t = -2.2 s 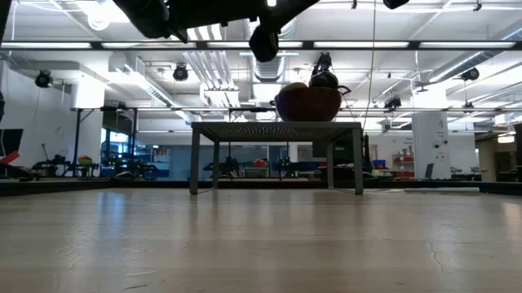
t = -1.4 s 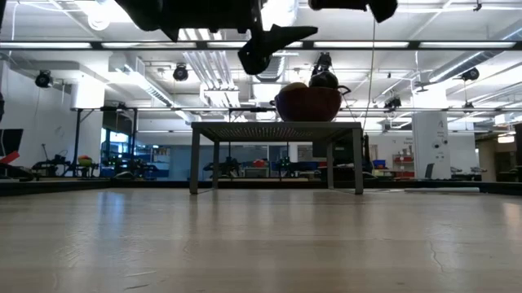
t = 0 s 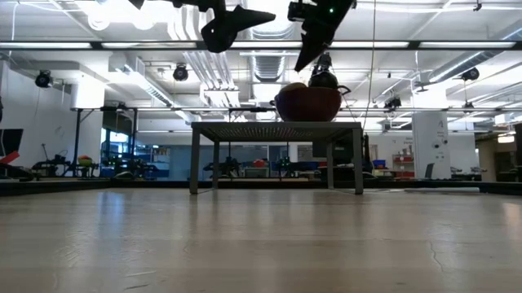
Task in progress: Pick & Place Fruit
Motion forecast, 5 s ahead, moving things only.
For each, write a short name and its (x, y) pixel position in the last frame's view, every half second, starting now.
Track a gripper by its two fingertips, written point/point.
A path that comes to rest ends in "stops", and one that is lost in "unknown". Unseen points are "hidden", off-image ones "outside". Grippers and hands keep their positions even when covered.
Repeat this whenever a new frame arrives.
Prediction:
robot's left gripper: (270, 17)/outside (265, 29)/outside (257, 49)/(259, 10) (257, 49)/(260, 10) (256, 51)/(260, 11) (256, 51)/(260, 11) stops
robot's right gripper: (297, 70)/(298, 71) (340, 45)/(340, 48) (408, 74)/(407, 77) (430, 121)/(429, 121) (430, 130)/(437, 129) (449, 155)/(453, 151) (475, 158)/(484, 153) (444, 157)/(469, 151) (443, 170)/(462, 165) (451, 182)/(464, 176) (462, 195)/(469, 189)

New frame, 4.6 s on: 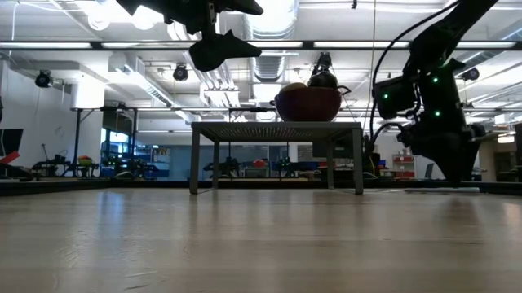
grey knife: (426, 190) (426, 190) (426, 190) (426, 190) (426, 190) (421, 175) (423, 134) (410, 70) (396, 19) (380, 3) hidden
robot's left gripper: (254, 53)/(257, 15) (254, 53)/(257, 15) (254, 53)/(257, 15) (255, 53)/(257, 15) (254, 53)/(257, 15) (255, 53)/(257, 14) (255, 53)/(257, 14) (255, 53)/(257, 15) (267, 34)/outside (269, 9)/outside outside
robot's right gripper: (455, 186)/(465, 179) (464, 197)/(471, 191) (463, 195)/(469, 192) (465, 194)/(468, 192) (466, 193)/(468, 192) (460, 184)/(462, 183) (445, 146)/(448, 146) (418, 93)/(420, 95) (401, 34)/(400, 37) (382, 2)/(379, 6) outside

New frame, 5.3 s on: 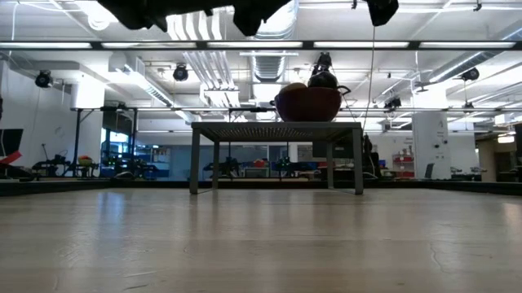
grey knife: hidden hidden hidden hidden hidden hidden (230, 42) (230, 79) (231, 109) (232, 120) (232, 120)
robot's left gripper: outside outside outside outside outside (276, 5)/(279, 1) (223, 60)/(226, 57) (225, 81)/(229, 79) (227, 114)/(231, 113) (228, 125)/(233, 124) (232, 130)/(236, 129)
robot's right gripper: outside outside outside outside outside outside/(359, 2) (402, 20)/(409, 28) (409, 23)/(416, 29) (416, 22)/(423, 29) stops

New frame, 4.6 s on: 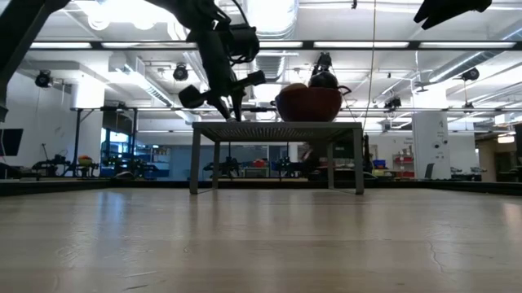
robot's left gripper: (229, 128)/(234, 126) (232, 131)/(237, 129) (230, 129)/(240, 125) (205, 86)/(213, 83) (222, 17)/(223, 16) (168, 41)/(168, 41) (142, 60)/(142, 60) (119, 59)/(119, 59) (122, 77)/(121, 76) stops
robot's right gripper: (416, 23)/(423, 29) (416, 25)/(423, 31) (416, 28)/(423, 33) (416, 31)/(422, 35) (384, 43)/(384, 43) (388, 66)/(388, 66) (391, 80)/(391, 80) (409, 82)/(409, 82) (421, 87)/(421, 87) stops

